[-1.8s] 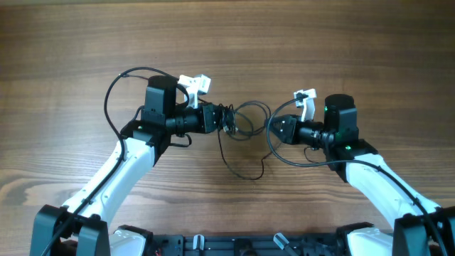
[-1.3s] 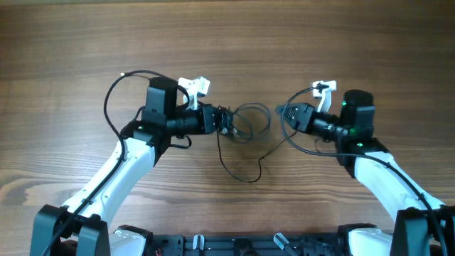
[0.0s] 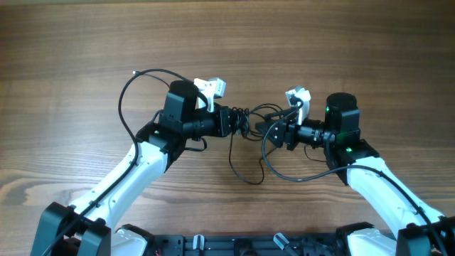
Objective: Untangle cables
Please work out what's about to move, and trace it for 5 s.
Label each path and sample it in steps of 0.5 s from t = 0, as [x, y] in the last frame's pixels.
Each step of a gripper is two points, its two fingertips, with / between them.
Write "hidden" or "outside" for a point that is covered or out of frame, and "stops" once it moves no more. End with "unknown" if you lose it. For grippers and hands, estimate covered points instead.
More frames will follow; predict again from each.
thick black cable: [269, 128] [283, 124] [274, 126] [271, 140] [260, 143] [257, 145] [253, 146] [249, 147] [294, 129] [373, 99] [424, 84]
long black cable: [247, 123] [239, 129] [199, 132] [175, 134] [188, 131] [188, 132] [190, 134] [191, 136] stops
thin black cable: [222, 127] [198, 129] [174, 135] [149, 130] [158, 127] [158, 127] [159, 128] stops
robot's left gripper: [243, 117]/[243, 117] [215, 126]/[215, 126] [168, 136]/[169, 135] [161, 119]/[161, 119] [184, 119]/[199, 107] [192, 128]/[192, 128] [196, 129]/[196, 129] [207, 132]/[207, 132] [205, 135]/[205, 135] [184, 141]/[184, 141] [184, 141]/[184, 141]
robot's right gripper: [257, 125]/[265, 117] [322, 97]/[322, 97] [382, 102]/[381, 102] [378, 93]/[377, 105] [262, 124]/[279, 139] [240, 138]/[262, 153] [224, 140]/[230, 147] [224, 140]/[228, 146] [235, 129]/[235, 129] [381, 80]/[381, 80] outside

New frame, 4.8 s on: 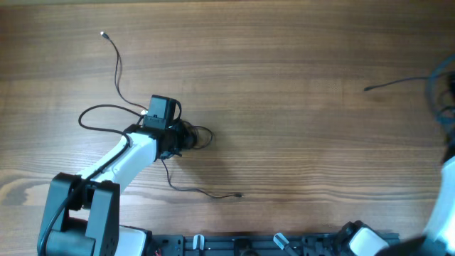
thick black cable: [419, 80] [431, 89] [443, 97] [444, 98] [444, 98] [444, 98] [444, 98] [444, 98] [444, 98] hidden [444, 98]
long black cable: [189, 137] [194, 137] [200, 137] [201, 136] [202, 133] [202, 129] [241, 122] [336, 109] [347, 118] [340, 119] [338, 118]
thin black cable: [159, 132] [161, 132] [162, 133] [163, 133] [164, 133] [164, 134] [175, 136] [204, 141] [180, 138] [202, 126] [229, 122]
robot's left gripper: [184, 141]/[184, 141] [184, 141]/[185, 140] [199, 137]/[199, 137] [203, 127]/[220, 118] [148, 146]/[169, 121] [154, 155]/[172, 128] [181, 161]/[181, 161] [166, 156]/[166, 156] [112, 160]/[112, 160] [154, 141]/[164, 121] [206, 134]/[231, 124]
robot's right gripper: outside outside [440, 103]/[447, 136] [288, 86]/[313, 100] [223, 113]/[245, 104] [203, 123]/[203, 123] [237, 104]/[237, 104] [428, 60]/[428, 60] [454, 94]/[454, 94] [359, 73]/[376, 101] [308, 121]/[332, 143]

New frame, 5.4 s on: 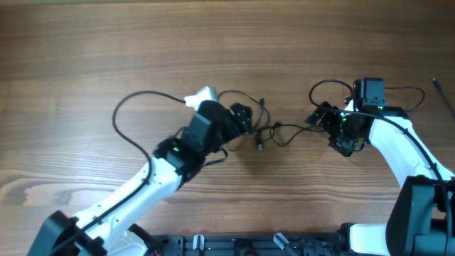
long black cable: [338, 118] [338, 118] [338, 118] [338, 118] [334, 117] [329, 116] [314, 116] [294, 118] [284, 117] [282, 115] [273, 112]
thin black cable: [240, 122] [240, 123] [240, 125] [240, 125] [235, 117] [232, 114] [222, 112] [209, 111] [205, 111] [205, 111] [184, 117]
robot's left gripper: [227, 122]/[249, 110] [183, 176]/[201, 147] [221, 173]/[238, 143] [260, 152]/[267, 134] [253, 129]/[253, 129] [249, 104]/[249, 104] [251, 102]/[251, 102] [185, 101]/[185, 101] [207, 86]/[207, 86] [212, 91]/[212, 91] [161, 106]/[161, 106]
robot's right gripper: [307, 121]/[330, 142] [307, 122]/[329, 144] [307, 123]/[329, 145] [307, 123]/[329, 145] [292, 126]/[313, 142] [278, 113]/[292, 134] [252, 116]/[252, 118] [290, 112]/[292, 117] [222, 120]/[240, 109] [216, 92]/[225, 87] [244, 105]/[244, 105]

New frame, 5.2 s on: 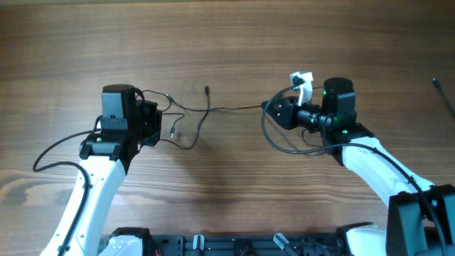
robot's left gripper: [159, 112]/[159, 112] [157, 141]/[163, 107] stops
robot's right gripper: [262, 104]/[266, 103] [270, 98]/[298, 105] [262, 93]/[290, 106] [253, 88]/[278, 104] [268, 104]/[268, 104] [320, 60]/[322, 62] [258, 82]/[280, 106] [254, 92]/[277, 115] [266, 79]/[293, 100] [257, 108]/[277, 117] [280, 93]/[280, 94]

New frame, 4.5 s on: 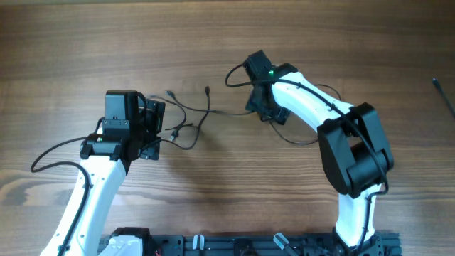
long black cable: [271, 113] [269, 103] [268, 93] [266, 87] [264, 88] [264, 89] [277, 88] [340, 46] [391, 36] [398, 42] [398, 43]
robot's right gripper: [257, 108]/[277, 117] [280, 93]/[280, 94] [335, 42]/[336, 42] [257, 85]/[268, 87] [243, 83]/[272, 94] [250, 93]/[268, 96] [269, 87]/[269, 87] outside outside [404, 19]/[435, 32] [337, 44]/[354, 69]

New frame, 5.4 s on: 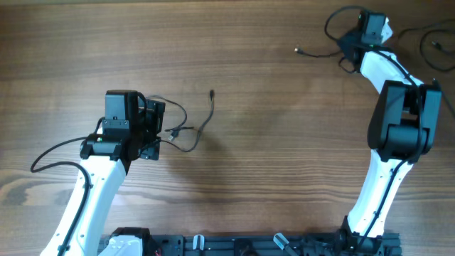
long black cable: [398, 44] [403, 38] [408, 32] [412, 27] stops
thin black cable: [176, 124] [176, 124] [176, 124] [176, 124] [176, 124] [181, 120] [192, 110] [380, 70] [380, 89] [380, 85] [380, 85]
robot's left gripper: [157, 141]/[163, 107] [157, 141]/[163, 107] [157, 141]/[163, 107] [157, 141]/[163, 107] [120, 139]/[119, 103] [81, 179]/[70, 142] [90, 186]/[80, 149] [100, 185]/[90, 148] [103, 174]/[99, 138] [164, 120]/[188, 101] [115, 123]/[150, 112]
robot's right gripper: [351, 42]/[351, 42] outside [417, 33]/[430, 58] [336, 34]/[349, 55] [217, 111]/[237, 106] [158, 150]/[172, 123] [195, 118]/[195, 118] [374, 57]/[374, 57] [362, 72]/[394, 84] outside outside

